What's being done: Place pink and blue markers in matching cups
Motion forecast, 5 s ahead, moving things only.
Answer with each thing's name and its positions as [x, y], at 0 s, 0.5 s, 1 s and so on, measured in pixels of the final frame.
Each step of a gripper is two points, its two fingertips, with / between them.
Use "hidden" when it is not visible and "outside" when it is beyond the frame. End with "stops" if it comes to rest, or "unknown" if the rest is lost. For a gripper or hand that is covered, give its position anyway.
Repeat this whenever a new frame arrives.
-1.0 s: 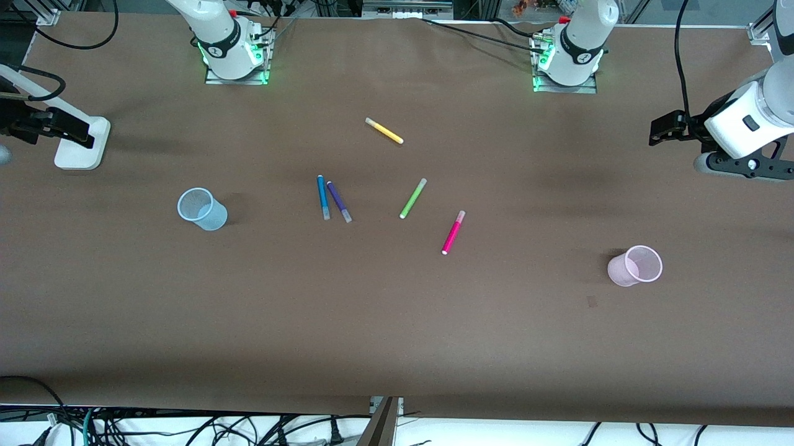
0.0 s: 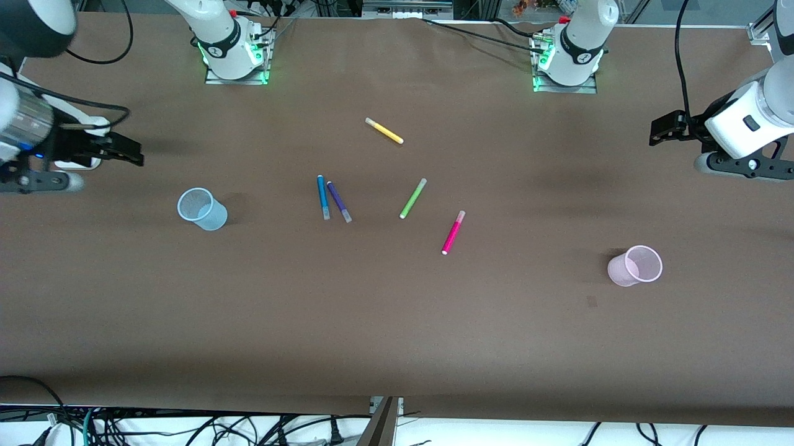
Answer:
blue marker: [323, 197] [323, 197] [323, 197] [323, 197] [323, 197] [323, 197] [323, 197] [323, 197] hidden hidden [197, 208]
robot's left gripper: [652, 141]/[701, 147] [638, 135]/[685, 143] [582, 157]/[622, 169] [508, 184]/[543, 197] [461, 192]/[492, 205] [450, 200]/[479, 213] [451, 208]/[472, 218] [455, 213]/[471, 221] [465, 216]/[471, 218] [513, 190]/[520, 192] [574, 177]/[580, 180]
robot's right gripper: [93, 163]/[140, 162] [160, 187]/[203, 181] [215, 213]/[253, 209] [264, 215]/[299, 212] [293, 215]/[325, 213] [299, 213]/[330, 212] [307, 214]/[324, 213] [314, 215]/[320, 215] [289, 228]/[295, 227] [230, 226]/[236, 222] [208, 220]/[211, 214]

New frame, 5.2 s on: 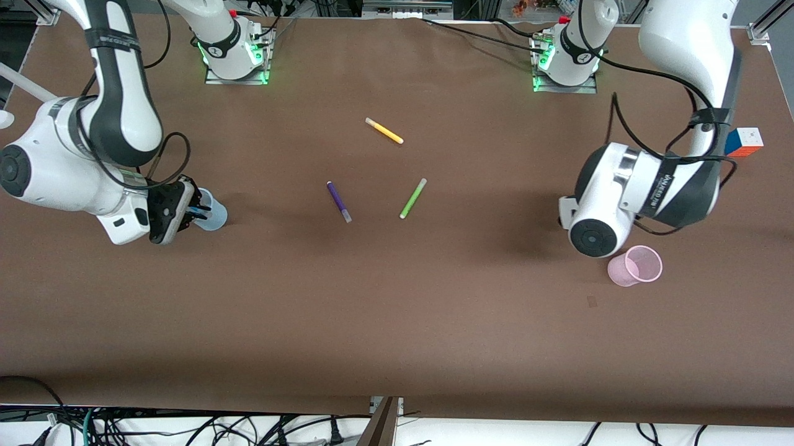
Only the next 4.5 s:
robot's left gripper: [619, 183]/[625, 187] [678, 209]/[683, 215] [692, 224]/[697, 230] [688, 226]/[694, 232] [678, 228]/[684, 234] [669, 223]/[684, 236] [644, 215]/[681, 237] [640, 193]/[689, 207] [656, 155]/[707, 163] [672, 131]/[723, 137]
robot's right gripper: [204, 216]/[207, 210] [204, 205]/[205, 199] [209, 202]/[210, 195] [208, 199]/[208, 193] [201, 209]/[203, 188] [177, 224]/[190, 190] [148, 212]/[176, 193] [137, 196]/[176, 191] [80, 173]/[127, 170] [46, 138]/[98, 136]

